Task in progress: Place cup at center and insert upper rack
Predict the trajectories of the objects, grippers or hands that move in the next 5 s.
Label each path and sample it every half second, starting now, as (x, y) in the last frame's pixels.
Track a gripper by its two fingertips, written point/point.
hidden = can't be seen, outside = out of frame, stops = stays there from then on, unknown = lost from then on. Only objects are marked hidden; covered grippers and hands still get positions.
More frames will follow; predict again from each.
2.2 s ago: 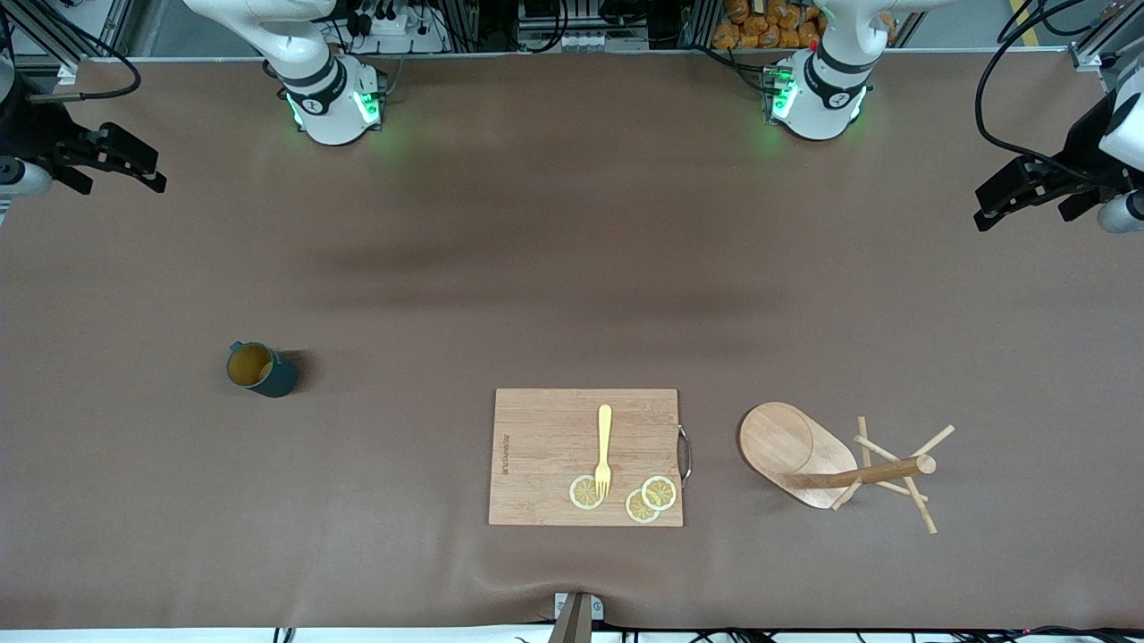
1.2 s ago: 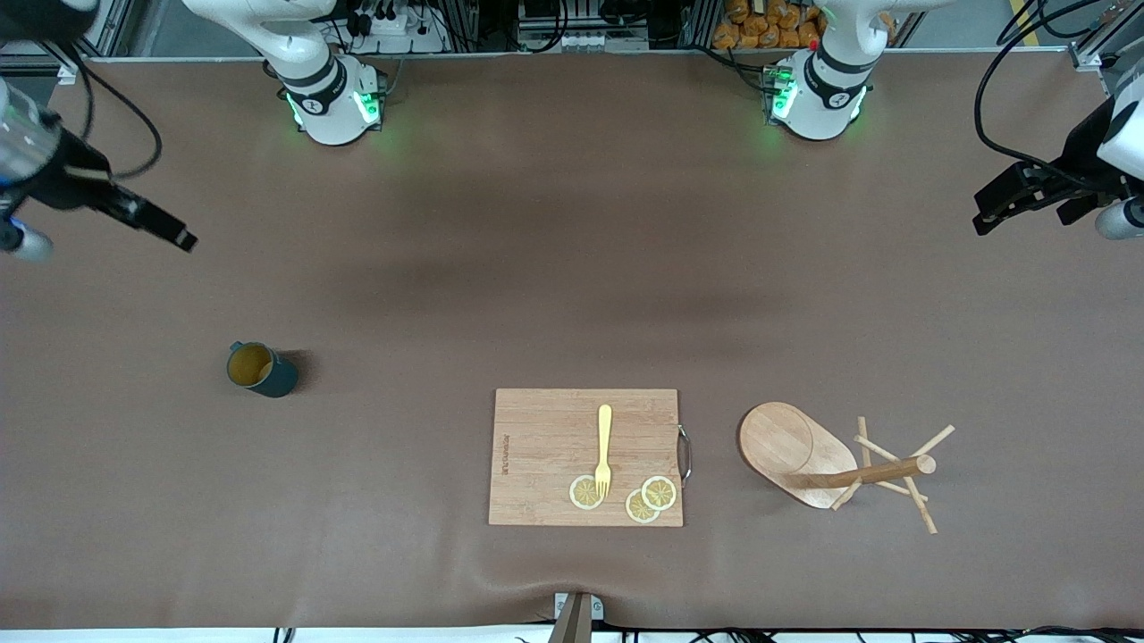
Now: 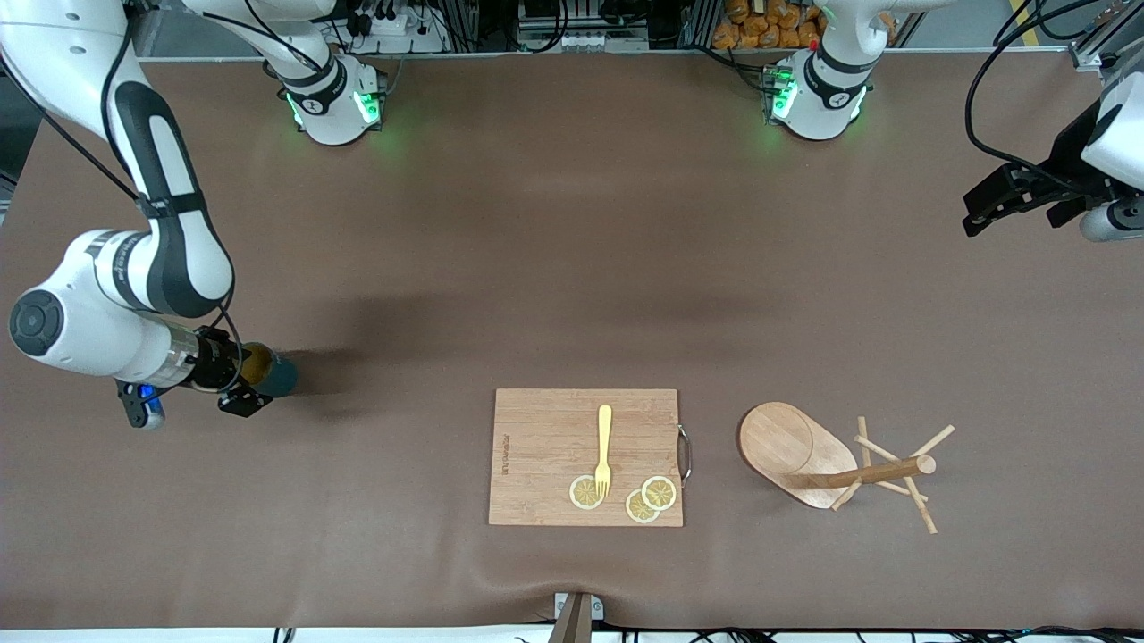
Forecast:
dark teal mug: (261, 370) (261, 370) (261, 370) (268, 370) (278, 371) (298, 367) (409, 313) (520, 256) (562, 249) hidden hidden
robot's left gripper: (969, 231)/(1047, 222) (972, 231)/(1050, 222) (973, 231)/(1050, 222) (972, 230)/(1049, 221) (971, 230)/(1049, 220) (968, 232)/(1045, 223) (962, 241)/(1038, 233) (955, 242)/(1031, 234) (932, 251)/(1006, 245) (908, 264)/(981, 260) (894, 265)/(967, 263)
robot's right gripper: (245, 357)/(264, 399) (244, 364)/(265, 404) (248, 369)/(267, 402) (259, 384)/(261, 388) (260, 385)/(261, 387) (302, 378)/(303, 379) (419, 319)/(421, 320) (536, 240)/(538, 241) (567, 249)/(569, 251) (587, 254)/(588, 255) (589, 259)/(590, 260)

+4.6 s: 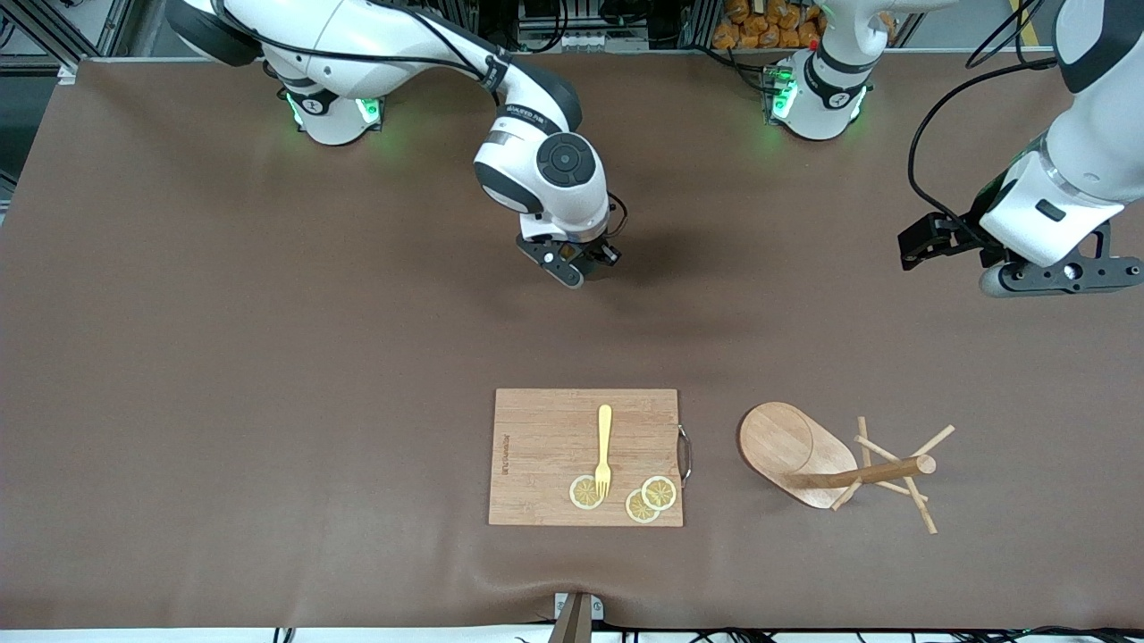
robot's left gripper: (906, 265)/(979, 261) (893, 265)/(966, 263) (885, 270)/(958, 270) (875, 271)/(948, 270) (823, 267)/(891, 251) (742, 267)/(803, 241) (639, 258)/(689, 223) (552, 254)/(593, 217) (517, 237)/(543, 199) (526, 237)/(541, 200) (534, 240)/(550, 206)
robot's right gripper: (589, 255)/(590, 256) (590, 259)/(591, 260) (587, 254)/(601, 267) (577, 245)/(611, 275) (534, 256)/(577, 282) (459, 270)/(511, 290) (305, 260)/(367, 270) (165, 240)/(233, 241) (117, 218)/(180, 225) (108, 216)/(173, 220) (111, 216)/(176, 216)

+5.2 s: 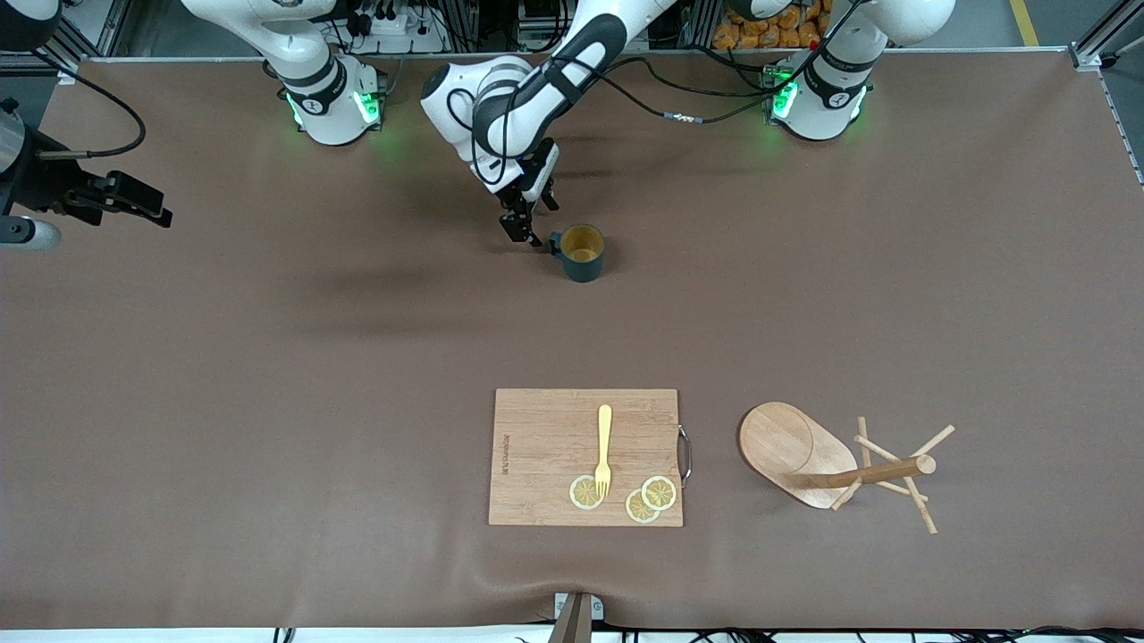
dark teal mug: (579, 252) (579, 252) (579, 252) (579, 255) (578, 255) (608, 275) (696, 312) (790, 343) (832, 376) (831, 406) (845, 423)
robot's left gripper: (537, 241)/(552, 208) (546, 253)/(558, 223) (555, 252)/(561, 235) (556, 253)/(558, 245) (540, 249)/(542, 240) (565, 262)/(567, 249) (662, 301)/(665, 286) (781, 329)/(784, 313) (841, 362)/(840, 346) (845, 397)/(843, 380) (865, 414)/(861, 397)

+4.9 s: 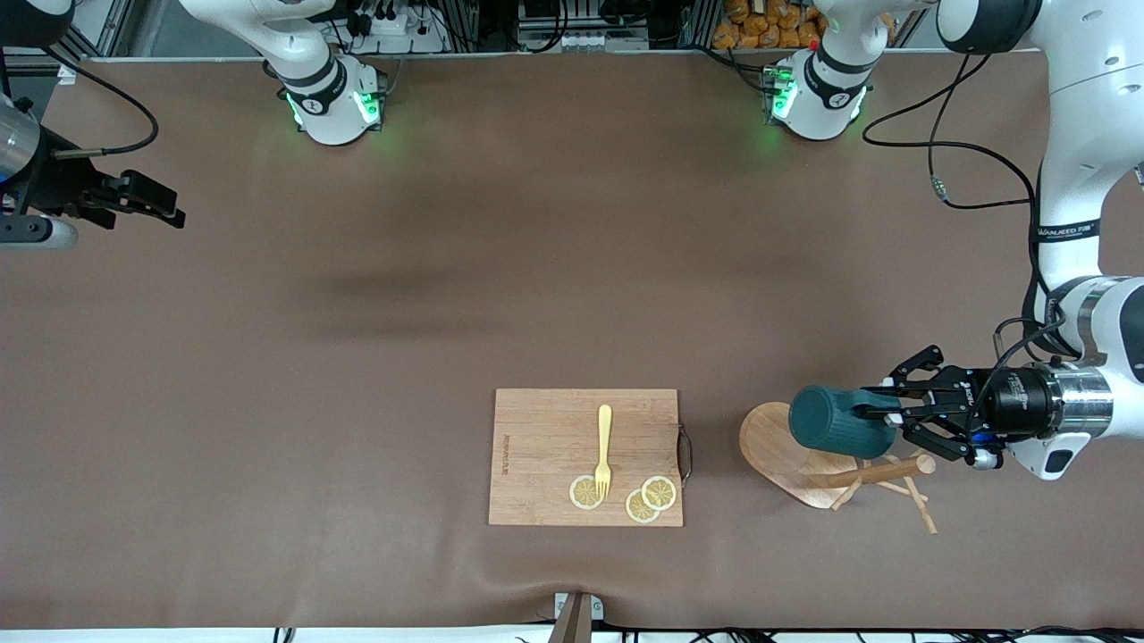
dark teal mug: (844, 422) (851, 429) (857, 437) (856, 443) stops
robot's left gripper: (863, 412)/(860, 396) (872, 421)/(868, 405) (878, 428)/(874, 413) (874, 432)/(869, 417) (874, 434)/(869, 420) (875, 435)/(868, 417) (882, 441)/(868, 400) (911, 432)/(890, 371) (936, 387)/(924, 332) (885, 317)/(908, 277) (885, 263)/(953, 243)

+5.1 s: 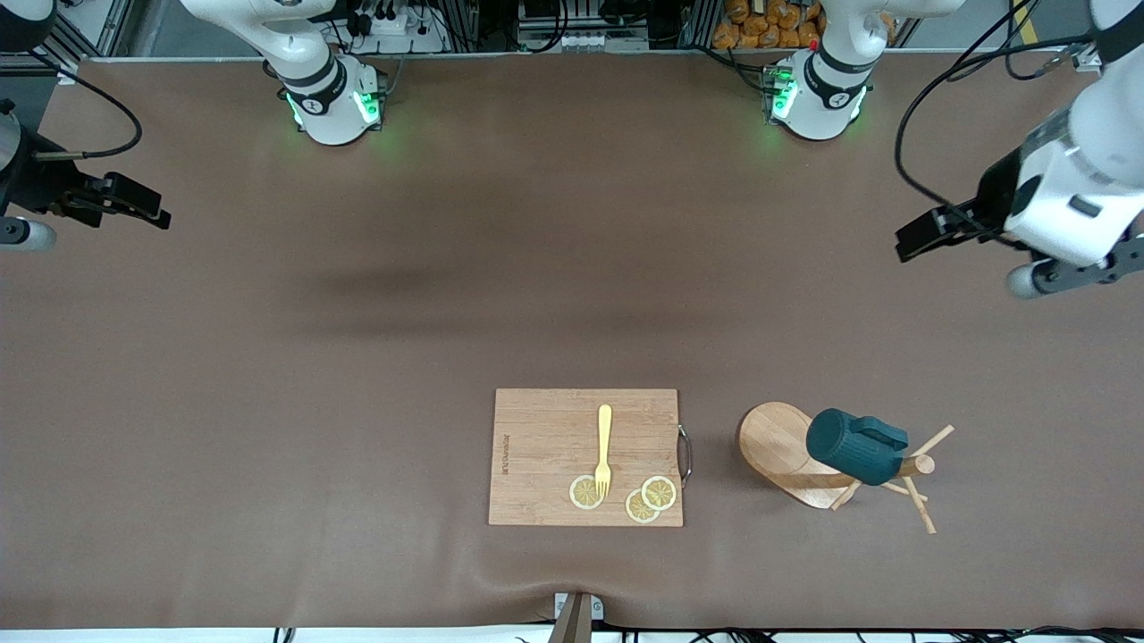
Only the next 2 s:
robot's left gripper: (902, 255)/(974, 236) (947, 254)/(1021, 246) (975, 214)/(1053, 211) (997, 208)/(1078, 204) (996, 185)/(1077, 181)

